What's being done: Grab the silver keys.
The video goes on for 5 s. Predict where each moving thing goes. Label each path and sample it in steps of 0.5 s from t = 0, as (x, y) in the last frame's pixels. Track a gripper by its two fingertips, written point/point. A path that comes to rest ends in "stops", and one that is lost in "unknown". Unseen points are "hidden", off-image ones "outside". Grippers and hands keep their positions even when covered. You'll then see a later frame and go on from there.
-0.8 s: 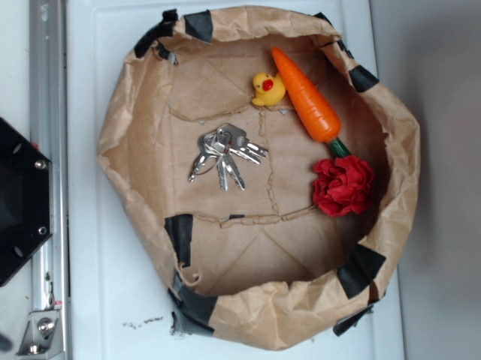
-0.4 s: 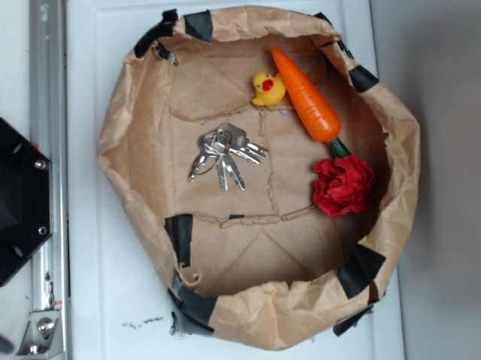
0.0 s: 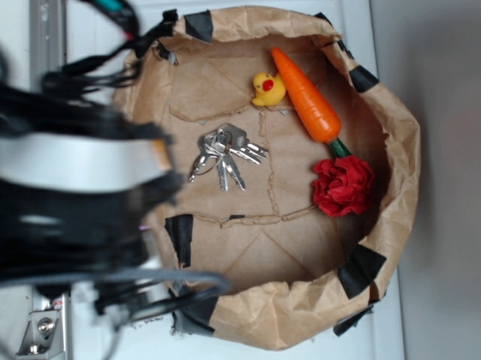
black robot gripper: (113, 139)/(139, 247) (188, 113)/(213, 210) (227, 99)/(252, 188) (214, 102)/(239, 188) (200, 105)/(226, 189) (208, 112)/(231, 188) (217, 118)/(236, 187) (225, 128)/(240, 182) (228, 146)/(232, 159) (229, 142)/(231, 155) (229, 139)/(231, 153)

